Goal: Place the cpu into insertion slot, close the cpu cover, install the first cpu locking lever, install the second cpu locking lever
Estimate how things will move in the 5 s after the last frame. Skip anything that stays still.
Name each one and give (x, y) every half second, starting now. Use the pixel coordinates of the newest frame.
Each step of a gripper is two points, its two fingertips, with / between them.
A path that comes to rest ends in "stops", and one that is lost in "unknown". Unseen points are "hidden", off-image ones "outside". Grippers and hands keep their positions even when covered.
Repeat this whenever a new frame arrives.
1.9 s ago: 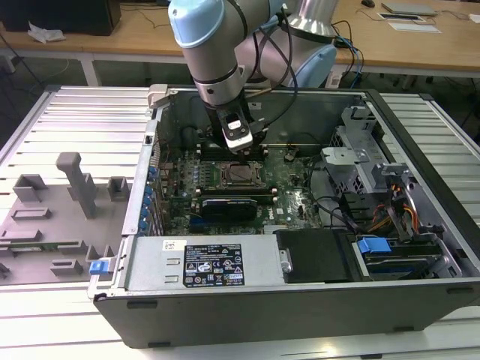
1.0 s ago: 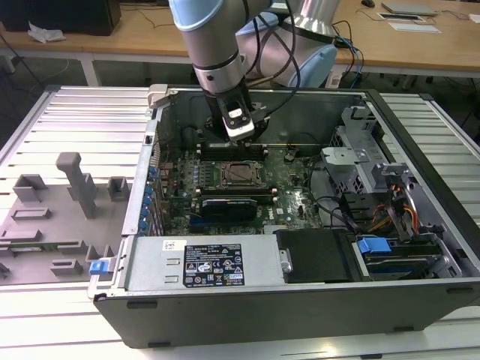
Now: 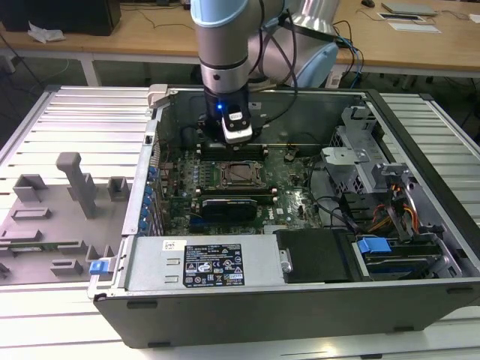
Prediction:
gripper: (233, 156)/(232, 156) (230, 157)/(230, 157) (230, 160)/(230, 160) (229, 164)/(229, 164) (234, 166)/(233, 166) (240, 168)/(240, 168) (241, 165)/(241, 165) (241, 160)/(241, 160) stops

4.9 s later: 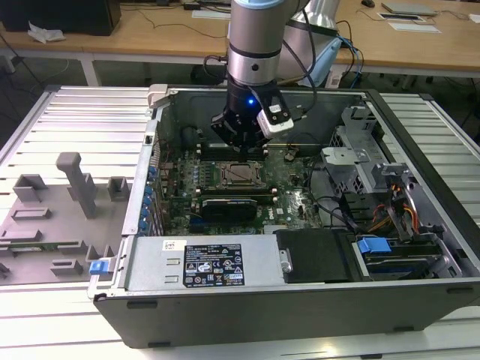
gripper: (243, 159)/(243, 159) (243, 160)/(243, 160) (245, 160)/(245, 160) (245, 161)/(245, 161) (245, 161)/(245, 161) (245, 161)/(245, 161) (246, 159)/(245, 159) (247, 166)/(246, 166) (247, 172)/(247, 172) (240, 175)/(240, 175) (239, 176)/(238, 176)

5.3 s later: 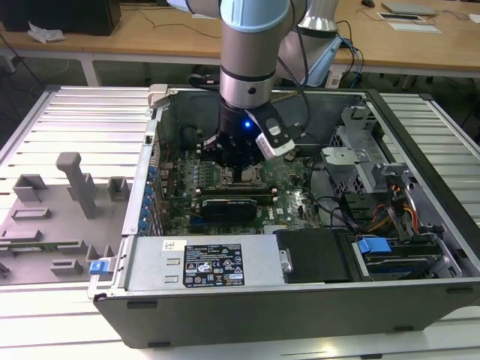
gripper: (238, 177)/(237, 177) (234, 180)/(234, 180) (233, 182)/(233, 182) (232, 183)/(231, 183) (231, 183)/(231, 183) (231, 184)/(231, 184) (228, 184)/(228, 184) (226, 184)/(226, 184) (223, 184)/(223, 184) stops

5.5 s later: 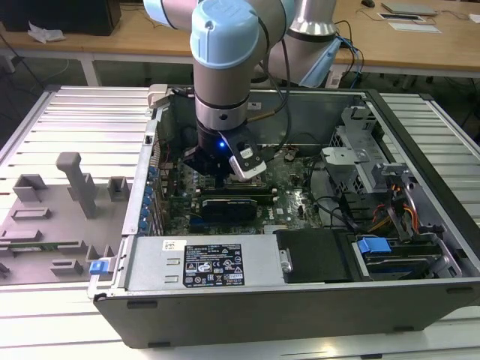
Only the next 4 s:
gripper: (220, 183)/(219, 183) (219, 184)/(218, 184) (219, 178)/(219, 178) (222, 176)/(221, 176) (229, 176)/(229, 176) (238, 176)/(238, 176) (242, 172)/(242, 172) stops

